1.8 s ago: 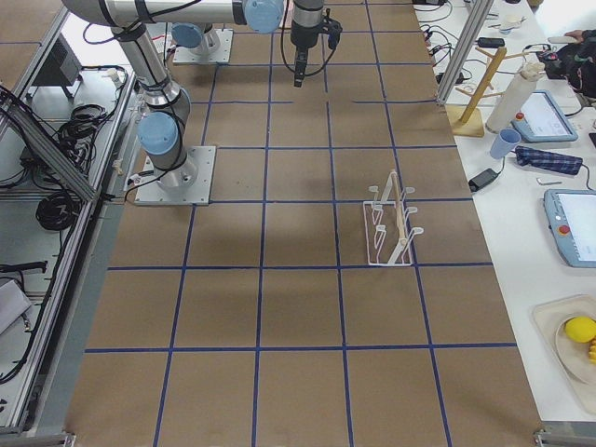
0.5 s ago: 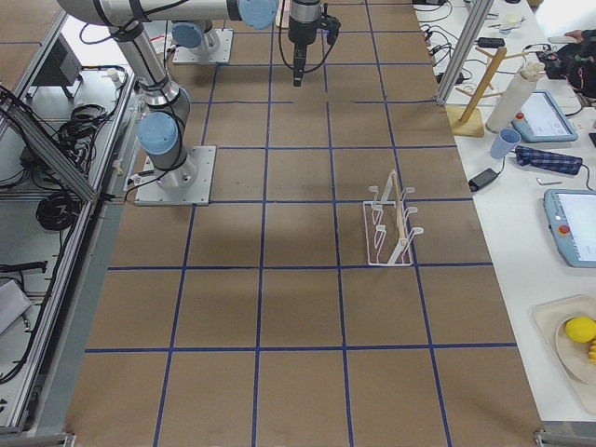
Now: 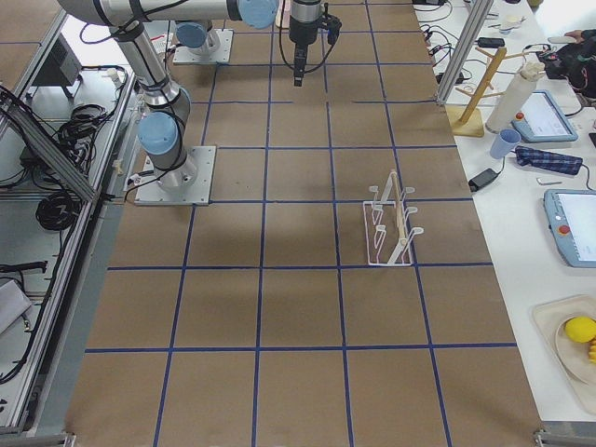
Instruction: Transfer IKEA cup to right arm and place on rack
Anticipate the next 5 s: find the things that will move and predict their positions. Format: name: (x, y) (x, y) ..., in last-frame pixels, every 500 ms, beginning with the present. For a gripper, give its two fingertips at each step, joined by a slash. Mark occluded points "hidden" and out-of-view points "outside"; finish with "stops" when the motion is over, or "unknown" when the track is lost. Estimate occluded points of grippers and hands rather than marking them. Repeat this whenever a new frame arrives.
gripper: (298, 86)/(298, 78) (298, 85)/(298, 78) (297, 84)/(297, 76) (292, 81)/(292, 73) (288, 78)/(288, 70) (288, 75)/(288, 68) (287, 75)/(288, 68) (287, 77)/(287, 70) (286, 79)/(287, 71) (286, 74)/(287, 67) (287, 70)/(288, 62)

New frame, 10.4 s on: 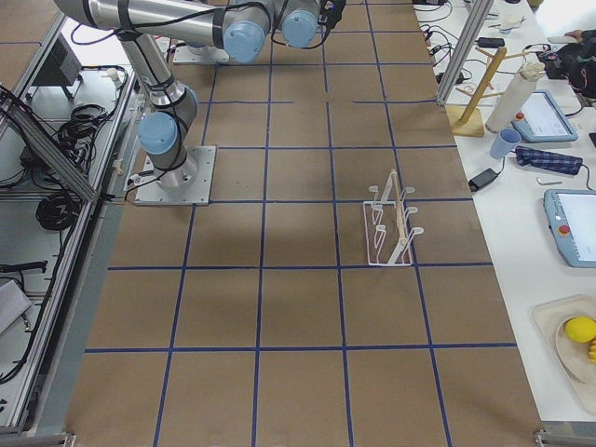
yellow cup: hidden hidden (302, 38) (317, 72) (336, 114) (351, 146) (359, 161) (367, 175) (369, 181) (371, 186) (372, 190)
gripper: outside outside (301, 57)/(304, 42) (319, 84)/(320, 70) (341, 117)/(340, 105) (358, 144)/(356, 133) (366, 159)/(363, 147) (374, 173)/(371, 161) (377, 180)/(373, 167) (379, 185)/(375, 173) (381, 190)/(377, 177)

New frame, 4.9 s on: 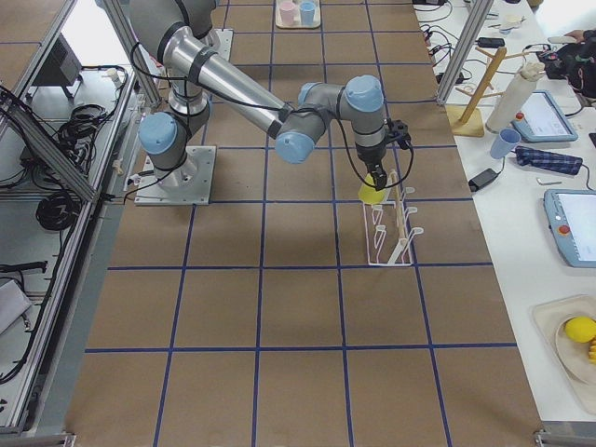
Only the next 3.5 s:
gripper: (381, 189)/(377, 177) (378, 193)/(375, 180) (378, 197)/(374, 181) (373, 190)/(371, 174) (360, 168)/(358, 154) (337, 131)/(336, 120) (314, 93)/(314, 85) (310, 86)/(310, 79)

